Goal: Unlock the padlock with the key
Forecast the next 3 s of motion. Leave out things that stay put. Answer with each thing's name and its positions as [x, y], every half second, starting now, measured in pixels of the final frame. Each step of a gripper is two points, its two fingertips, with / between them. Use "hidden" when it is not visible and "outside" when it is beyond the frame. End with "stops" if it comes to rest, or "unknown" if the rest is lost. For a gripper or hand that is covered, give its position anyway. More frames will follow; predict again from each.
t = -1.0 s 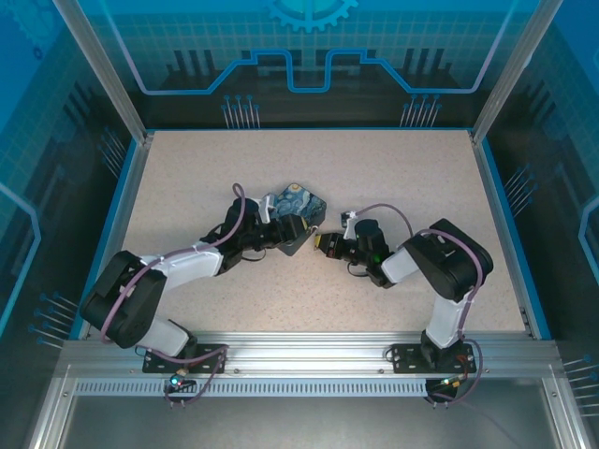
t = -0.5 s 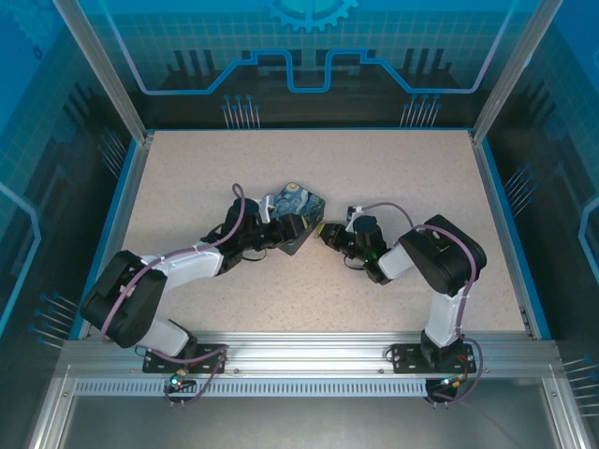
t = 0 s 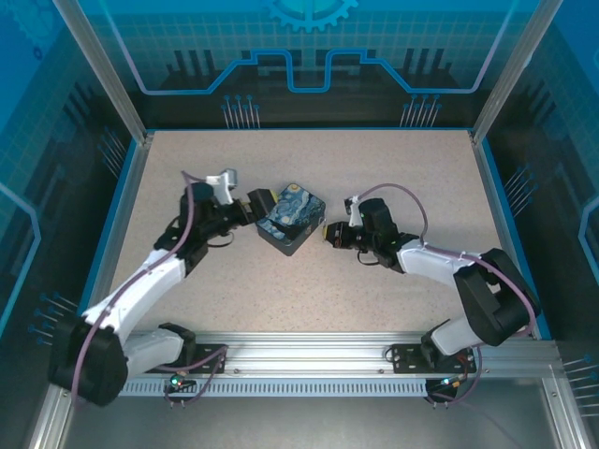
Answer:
small teal padlock with key: [326, 229] [332, 267] stops
robot's left gripper: [256, 205]/[276, 197] [224, 213]/[244, 202] [207, 212]/[228, 198] [182, 225]/[212, 216] [186, 224]/[217, 221] [203, 209]/[231, 211] [201, 211]/[230, 212]
robot's right gripper: [326, 232]/[327, 232] [330, 268]/[333, 268] [345, 242]/[366, 242] [399, 232]/[432, 232] [392, 217]/[424, 214] [388, 211]/[419, 208] [386, 211]/[417, 206]

